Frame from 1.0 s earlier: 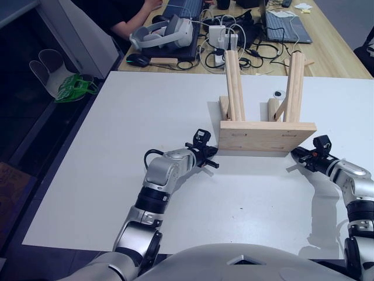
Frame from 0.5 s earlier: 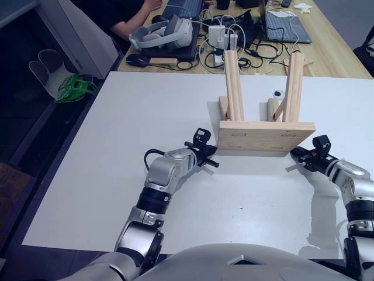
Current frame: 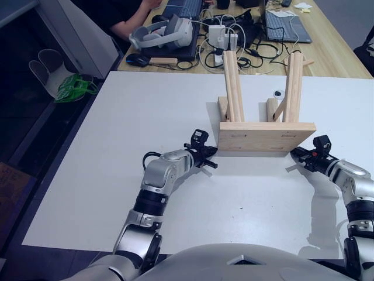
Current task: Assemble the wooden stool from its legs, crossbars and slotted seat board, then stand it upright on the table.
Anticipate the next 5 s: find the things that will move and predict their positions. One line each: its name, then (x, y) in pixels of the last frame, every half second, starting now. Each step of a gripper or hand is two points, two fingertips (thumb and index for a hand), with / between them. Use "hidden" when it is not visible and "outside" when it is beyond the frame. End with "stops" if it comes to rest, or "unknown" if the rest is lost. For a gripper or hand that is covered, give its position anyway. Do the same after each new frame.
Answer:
wooden stool: (263, 113) (258, 114) (255, 113) (256, 106) (256, 101) (256, 94) (256, 87) (257, 81) (255, 76) (254, 72) (251, 77)
left gripper: (217, 148)/(217, 150) (211, 148)/(211, 150) (207, 145)/(207, 147) (206, 137)/(207, 140) (205, 131)/(205, 133) (203, 124)/(204, 126) (202, 114)/(203, 116) (201, 106)/(202, 108) (198, 99)/(200, 102) (196, 91)/(198, 94) (195, 84)/(196, 86)
right gripper: (290, 152)/(292, 149) (289, 154)/(290, 152) (288, 152)/(289, 150) (290, 147)/(292, 144) (293, 139)/(294, 136) (295, 130)/(296, 127) (297, 120)/(299, 117) (299, 114)/(300, 111) (300, 109)/(301, 105) (302, 103)/(303, 99) (302, 97)/(304, 93)
human hand: (160, 5)/(162, 1) (161, 5)/(162, 1) (161, 5)/(162, 1) (161, 5)/(162, 1) (161, 5)/(162, 1) (160, 5)/(162, 1) (160, 5)/(162, 0) (158, 5)/(160, 1) (153, 9)/(157, 5) (160, 17)/(165, 13) (162, 20)/(169, 17)

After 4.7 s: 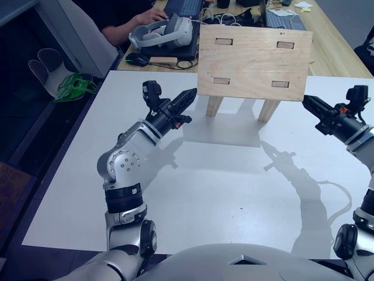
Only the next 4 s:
wooden stool: (253, 70) (250, 81) (248, 88) (252, 88) stops
left gripper: (196, 88)/(197, 91) (194, 81)/(195, 83) (193, 77)/(195, 79) (190, 98)/(192, 100) (187, 120)/(190, 120) (189, 114)/(192, 114) (190, 109)/(193, 110) (191, 104)/(194, 104) (191, 100)/(193, 100)
right gripper: (302, 100)/(304, 96) (302, 95)/(305, 91) (303, 92)/(305, 88) (310, 120)/(313, 118) (319, 150)/(322, 149) (316, 145)/(319, 145) (311, 142)/(314, 141) (308, 140)/(311, 139) (310, 139)/(313, 138)
human hand: (162, 20)/(169, 17) (162, 20)/(169, 17) (162, 20)/(168, 17) (162, 13)/(167, 9) (162, 6)/(165, 1) (162, 13)/(166, 9) (161, 20)/(168, 18) stops

